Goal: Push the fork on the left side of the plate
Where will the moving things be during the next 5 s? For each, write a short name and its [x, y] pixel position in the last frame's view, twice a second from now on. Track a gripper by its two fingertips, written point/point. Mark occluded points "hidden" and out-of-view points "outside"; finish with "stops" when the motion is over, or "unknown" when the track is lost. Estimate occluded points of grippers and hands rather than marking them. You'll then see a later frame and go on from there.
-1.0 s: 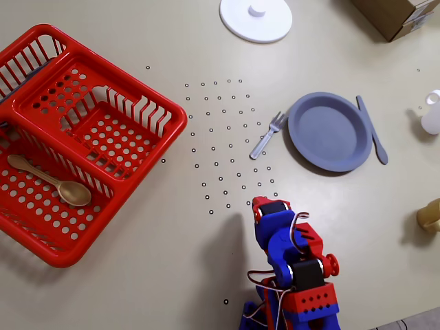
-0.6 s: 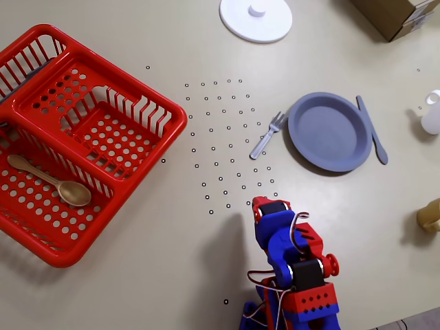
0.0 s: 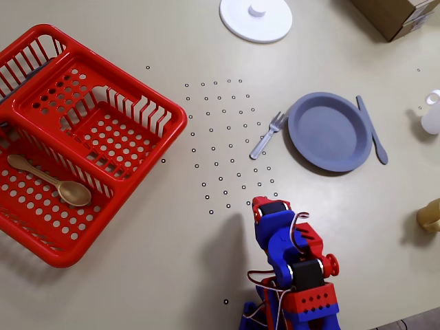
silver fork: [268, 135] [268, 135] [268, 135] hidden [268, 135] [268, 135] hidden [275, 138] [277, 138] [279, 137] [281, 136]
red and blue gripper: [253, 204]/[256, 199] [252, 203]/[255, 199] [248, 191]/[251, 186] [247, 146]/[250, 142] [245, 144]/[249, 141] [250, 148]/[254, 145] [259, 151]/[263, 148] [270, 153]/[274, 151] [274, 154]/[278, 151] [272, 151]/[276, 148] [270, 148]/[273, 144]

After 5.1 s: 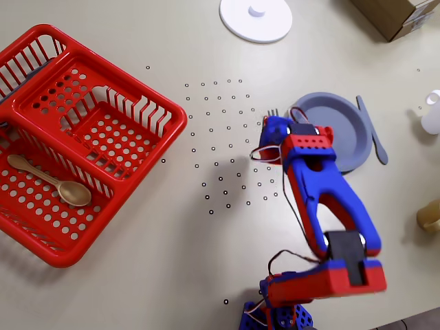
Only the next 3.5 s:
red and blue gripper: [269, 147]/[273, 144] [267, 157]/[271, 154] [265, 168]/[269, 165] [257, 184]/[261, 180] [251, 197]/[254, 193] [250, 204]/[253, 199] stops

